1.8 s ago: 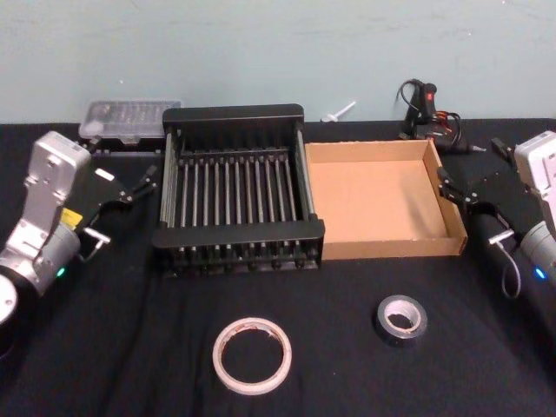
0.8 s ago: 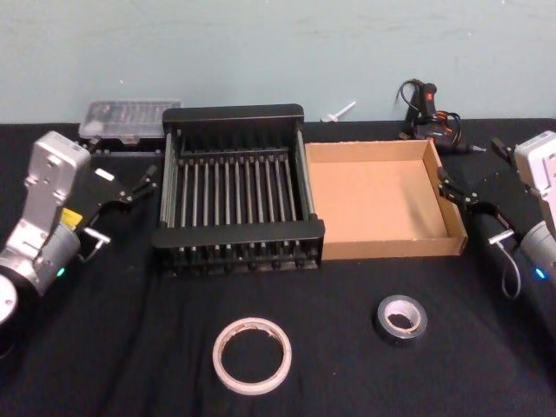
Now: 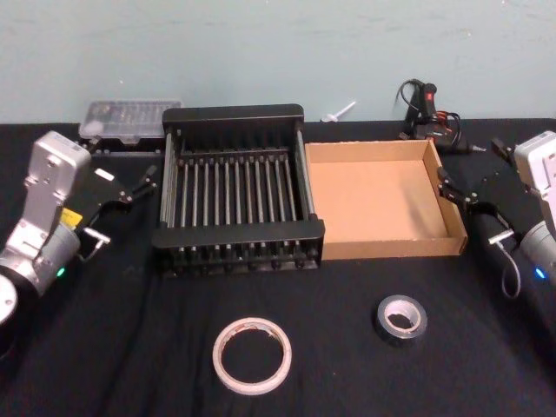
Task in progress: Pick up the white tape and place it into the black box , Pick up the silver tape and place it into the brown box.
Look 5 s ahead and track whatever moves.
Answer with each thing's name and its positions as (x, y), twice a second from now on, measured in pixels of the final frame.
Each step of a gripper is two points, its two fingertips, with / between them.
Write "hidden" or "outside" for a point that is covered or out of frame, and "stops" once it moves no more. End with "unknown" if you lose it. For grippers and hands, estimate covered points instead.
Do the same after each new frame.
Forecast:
robot's right gripper: (441, 168)/(492, 143) (441, 172)/(491, 148) (435, 192)/(485, 169) (416, 232)/(464, 206) (405, 273)/(449, 245) (402, 294)/(444, 266) (398, 306)/(440, 276) (396, 311)/(437, 282) (395, 311)/(436, 283) (396, 311)/(434, 284) (405, 304)/(425, 290)

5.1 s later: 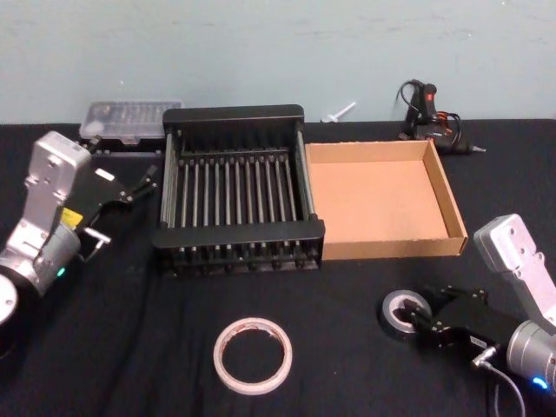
silver tape roll: (406, 315) (408, 316) (411, 295) (413, 244) (412, 198) (401, 170) (386, 171) (382, 183) (377, 195) stops
robot's right gripper: (406, 303)/(424, 291) (414, 300)/(421, 295) (418, 277)/(425, 272) (424, 226)/(432, 222) (426, 178)/(434, 175) (412, 152)/(420, 149) (395, 160)/(402, 157) (392, 164)/(400, 161) (381, 166)/(408, 157) (373, 169)/(417, 154) (373, 169)/(417, 154)

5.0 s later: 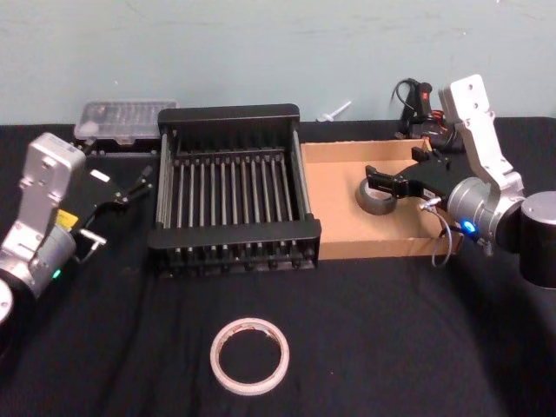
robot's right gripper: (373, 169)/(417, 154) (374, 175)/(416, 155) (382, 210)/(422, 181) (358, 275)/(392, 238) (321, 305)/(351, 262) (283, 314)/(310, 269) (258, 324)/(284, 278) (252, 338)/(276, 292) (249, 348)/(273, 301) stops

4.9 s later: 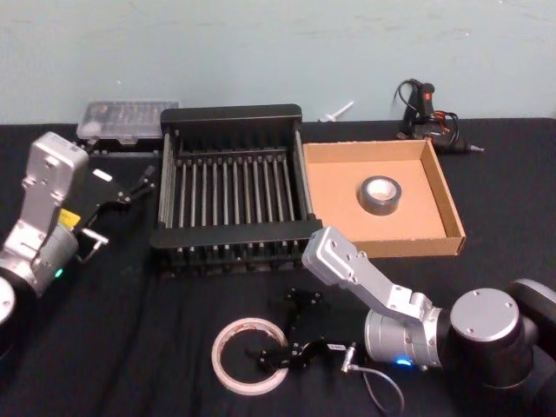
white tape roll: (252, 356) (252, 356) (256, 358) (262, 353) (274, 320) (273, 268) (272, 215) (264, 183) (254, 170) (255, 183) (255, 198)
robot's right gripper: (251, 348)/(274, 303) (255, 337)/(268, 312) (263, 328)/(266, 322) (268, 322)/(271, 316) (284, 289)/(287, 283) (289, 243)/(292, 238) (293, 186)/(297, 182) (283, 150)/(288, 147) (272, 149)/(277, 146) (272, 151)/(277, 148) (261, 155)/(283, 143)

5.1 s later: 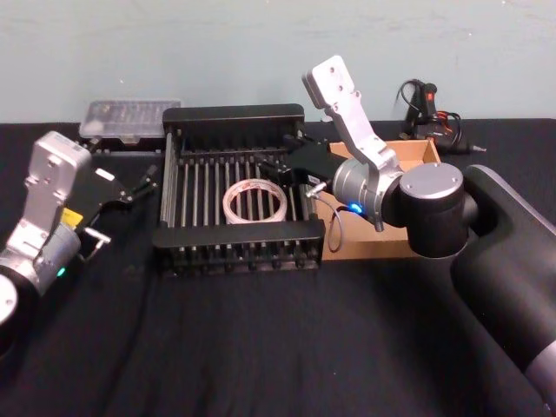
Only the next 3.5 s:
robot's right gripper: (259, 157)/(284, 142) (252, 161)/(292, 138) (263, 151)/(304, 128) (339, 121)/(386, 104) (379, 142)/(429, 125) (381, 155)/(430, 136) stops

